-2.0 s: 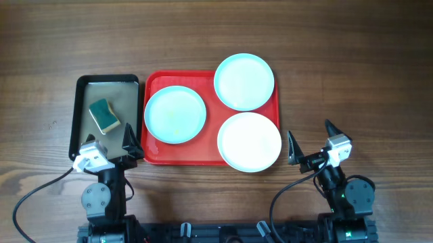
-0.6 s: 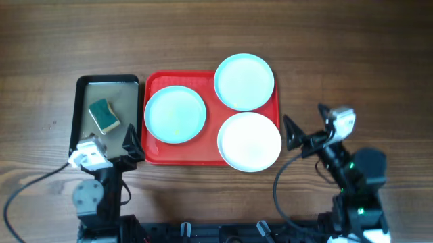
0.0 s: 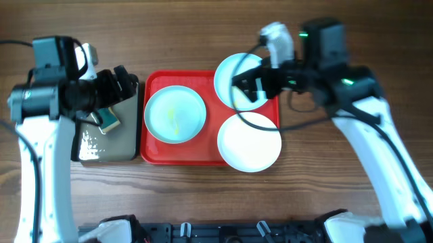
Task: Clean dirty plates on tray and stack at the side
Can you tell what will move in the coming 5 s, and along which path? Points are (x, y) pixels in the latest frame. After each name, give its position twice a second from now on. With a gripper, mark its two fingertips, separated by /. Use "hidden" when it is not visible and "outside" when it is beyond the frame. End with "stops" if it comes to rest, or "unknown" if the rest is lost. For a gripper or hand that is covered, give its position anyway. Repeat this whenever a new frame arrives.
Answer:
green and yellow sponge: (104, 116) (104, 116) (105, 117) (105, 118) (111, 116) (114, 117) (132, 107) (162, 104) (182, 122) (178, 107) (188, 108)
robot's left gripper: (100, 98)/(134, 84) (90, 102)/(117, 86) (85, 111)/(106, 94) (96, 119)/(101, 116) (102, 112)/(111, 107) (111, 115)/(117, 111) (103, 87)/(103, 87) (165, 103)/(165, 103) (192, 131)/(192, 131) (167, 104)/(167, 104) (186, 103)/(186, 103)
robot's right gripper: (231, 82)/(257, 65) (199, 104)/(214, 100) (203, 106)/(205, 105) stops

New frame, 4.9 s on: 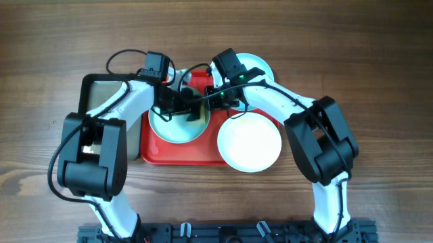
green and yellow sponge: (195, 110) (160, 100) (131, 92) (130, 92) (130, 92) (136, 92) (151, 90) (158, 88) stops
pale teal plate: (179, 115) (177, 117) (179, 113) (194, 85) (193, 85) (241, 70) (300, 86) (317, 104) stops
white plate: (249, 142) (249, 142) (249, 142) (249, 142) (249, 142) (249, 142) (249, 142) (249, 142) (249, 142) (250, 142) (218, 130)
robot's left gripper: (196, 108)/(196, 108) (154, 80)/(154, 80) (127, 85)/(127, 85) (125, 84)/(125, 84) (125, 84)/(125, 84) (126, 86)/(126, 86) (155, 79)/(155, 79) stops
robot's right gripper: (207, 105)/(207, 105) (208, 112)/(208, 112) (206, 109)/(207, 109) (229, 81)/(230, 81) (228, 75)/(228, 74) (247, 71)/(248, 71) (352, 98)/(353, 99) (325, 106)/(336, 114) (277, 141)/(284, 142) (281, 143)/(281, 143) (249, 125)/(249, 125)

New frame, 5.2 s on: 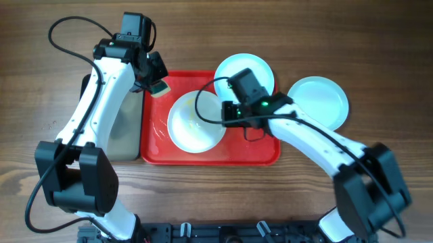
green and yellow sponge: (158, 88) (168, 104) (175, 115) (179, 116) (194, 135) (172, 124) (186, 117) (199, 121) (185, 124) (162, 103) (160, 93)
white plate: (197, 122) (191, 119) (187, 117) (187, 117) (186, 122) (185, 120) (186, 119) (186, 120) (184, 121) (191, 116) (208, 102)
robot's left gripper: (155, 78)/(155, 78) (155, 83)/(155, 83) (192, 117)/(192, 117) (177, 109)/(177, 109) (198, 134)/(198, 134) (173, 105)/(173, 105) (202, 124)/(202, 124) (173, 111)/(173, 111) (204, 112)/(204, 112) (150, 83)/(150, 83) (159, 83)/(159, 82)
robot's right gripper: (227, 116)/(227, 116) (217, 118)/(219, 118) (216, 118)/(217, 118) (216, 117)/(217, 117) (215, 118)/(215, 118) (215, 117)/(215, 117) (214, 118)/(214, 118) (213, 118)/(214, 118) (215, 117)/(215, 117) (217, 121)/(217, 121) (244, 102)/(244, 102)

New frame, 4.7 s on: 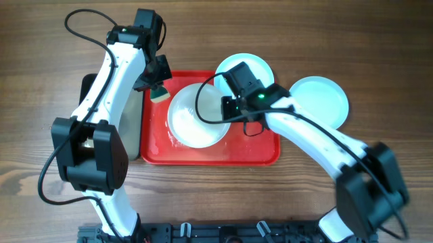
green and yellow sponge: (159, 93) (161, 93) (162, 94) (162, 95) (163, 94) (164, 93) (164, 93) (164, 93) (167, 98) (171, 105) (196, 108)
white plate: (199, 115) (215, 93) (209, 107) (251, 100) (303, 98) (317, 103) stops
light blue plate: (244, 82) (244, 82) (244, 82) (244, 82) (244, 82) (244, 82) (232, 100) (225, 113) (215, 110) (197, 105) (196, 103)
robot's left gripper: (156, 84)/(156, 84) (159, 82)/(159, 82) (159, 86)/(159, 86) (159, 86)/(159, 86) (159, 86)/(160, 86) (162, 84)/(162, 84) (162, 84)/(162, 83) (162, 83)/(162, 83) (162, 82)/(162, 82) (171, 94)/(171, 94) (211, 115)/(211, 115)
robot's right gripper: (231, 111)/(231, 111) (243, 97)/(243, 97) (240, 89)/(240, 89) (256, 100)/(257, 100) (354, 113)/(360, 118) (272, 81)/(282, 84) (261, 112)/(261, 112) (247, 99)/(256, 95) (250, 114)/(250, 114) (224, 105)/(224, 106) (224, 105)/(224, 105)

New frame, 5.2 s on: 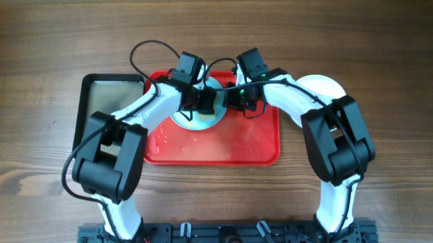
green and yellow sponge: (206, 109) (185, 118) (191, 107) (208, 116) (191, 113) (173, 109) (163, 105) (165, 100) (167, 97) stops
light blue plate: (197, 103) (195, 113) (190, 109) (189, 111) (188, 112) (187, 112) (195, 105) (217, 87) (229, 74) (226, 71) (208, 108)
robot's left gripper: (208, 101)/(208, 101) (186, 115)/(186, 115) (187, 100)/(188, 100) (209, 116)/(209, 116) (168, 120)/(168, 120) (198, 98)/(198, 98) (159, 95)/(159, 95) (163, 75)/(163, 75) (166, 89)/(167, 89) stops
robot's right gripper: (224, 105)/(224, 105) (222, 110)/(222, 110) (218, 113)/(218, 113) (216, 113)/(217, 113) (213, 116)/(213, 116) (216, 113)/(216, 113) (223, 117)/(223, 117) (271, 81)/(271, 81) (264, 74)/(264, 74) (268, 66)/(268, 66) (236, 101)/(237, 101)

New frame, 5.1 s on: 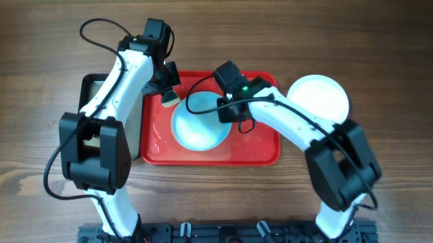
green and yellow sponge: (169, 99) (169, 99) (173, 99) (178, 99) (185, 97) (193, 94) (187, 94) (171, 97) stops
light blue plate: (202, 121) (199, 125) (203, 114) (207, 102) (205, 101) (203, 100) (200, 105) (211, 109) (243, 90) (255, 85) (242, 113)
robot's left gripper: (167, 89)/(167, 89) (167, 89)/(167, 89) (167, 89)/(167, 89) (185, 95)/(185, 95) (216, 106)/(216, 106) (188, 86)/(188, 86) (165, 80)/(165, 80) (166, 88)/(166, 88) stops
robot's right gripper: (231, 113)/(231, 113) (213, 104)/(223, 100) (218, 107)/(218, 107) (237, 104)/(238, 104) (238, 103)/(238, 103) (236, 103)/(236, 103) (235, 104)/(235, 104) (242, 104)/(242, 104) (275, 93)/(276, 93) (287, 77)/(287, 77) (259, 95)/(259, 95)

